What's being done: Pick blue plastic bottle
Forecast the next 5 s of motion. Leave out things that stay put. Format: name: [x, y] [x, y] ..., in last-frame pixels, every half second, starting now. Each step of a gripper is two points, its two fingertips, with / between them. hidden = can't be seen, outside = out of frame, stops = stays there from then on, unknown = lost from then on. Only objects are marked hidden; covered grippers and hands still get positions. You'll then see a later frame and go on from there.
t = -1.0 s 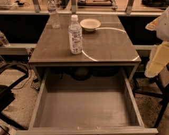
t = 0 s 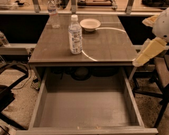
clear plastic bottle with white and blue label: [76, 36] [76, 36] [76, 36] [76, 36] [76, 36] [76, 36] [76, 36] [76, 36] [75, 35] [75, 33] [77, 26]
robot gripper: [135, 64]/[143, 22] [121, 51]/[133, 14] [112, 45]/[125, 13] [110, 44]/[124, 13] [102, 43]/[116, 15] [88, 42]/[104, 18] [73, 42]/[89, 26] [66, 41]/[78, 28] [64, 38]/[71, 30] [65, 35]/[71, 28] [67, 28]/[73, 21]

